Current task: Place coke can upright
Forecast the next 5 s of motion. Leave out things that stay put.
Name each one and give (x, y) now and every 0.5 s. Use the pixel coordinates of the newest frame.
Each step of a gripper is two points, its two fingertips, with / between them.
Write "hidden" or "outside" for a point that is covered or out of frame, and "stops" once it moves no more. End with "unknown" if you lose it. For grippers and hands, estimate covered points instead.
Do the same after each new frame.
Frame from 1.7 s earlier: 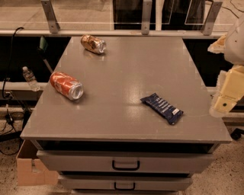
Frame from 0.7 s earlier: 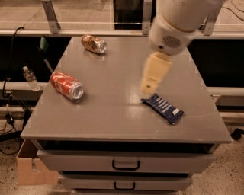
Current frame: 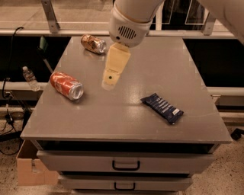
red coke can: (67, 86) (67, 86) (67, 86) (67, 86) (67, 86) (67, 86) (68, 84) (72, 82) (77, 73) (86, 59) (97, 48)
robot gripper: (108, 87)/(127, 39) (92, 88)/(114, 43) (77, 89)/(101, 46) (64, 88)/(94, 51) (54, 90)/(89, 57) (47, 93)/(84, 62) (50, 92)/(78, 68) (58, 89)/(75, 72) (64, 79)/(79, 63) (72, 63)/(86, 48) (82, 51)/(94, 37)

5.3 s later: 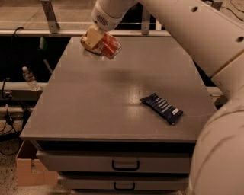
red coke can: (104, 43) (108, 40) (120, 33) (133, 31) (138, 34) (141, 39) (145, 43) (150, 49) (154, 53) (155, 57) (157, 59)
robot gripper: (88, 47)/(99, 33) (92, 44)/(102, 30) (107, 37)/(116, 23) (120, 34)/(128, 19) (127, 37)/(133, 20) (131, 40)/(136, 23) (135, 44)/(140, 27) (141, 49)/(146, 32) (145, 53)/(151, 37) (146, 56)/(152, 40) (147, 61)/(158, 38)

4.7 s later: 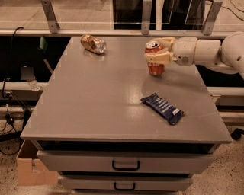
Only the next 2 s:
red coke can: (155, 58) (158, 59) (162, 61) stops
robot gripper: (146, 57)/(152, 41) (148, 63)/(160, 37) (149, 69)/(168, 34) (161, 65)/(183, 26) (172, 62)/(198, 19)

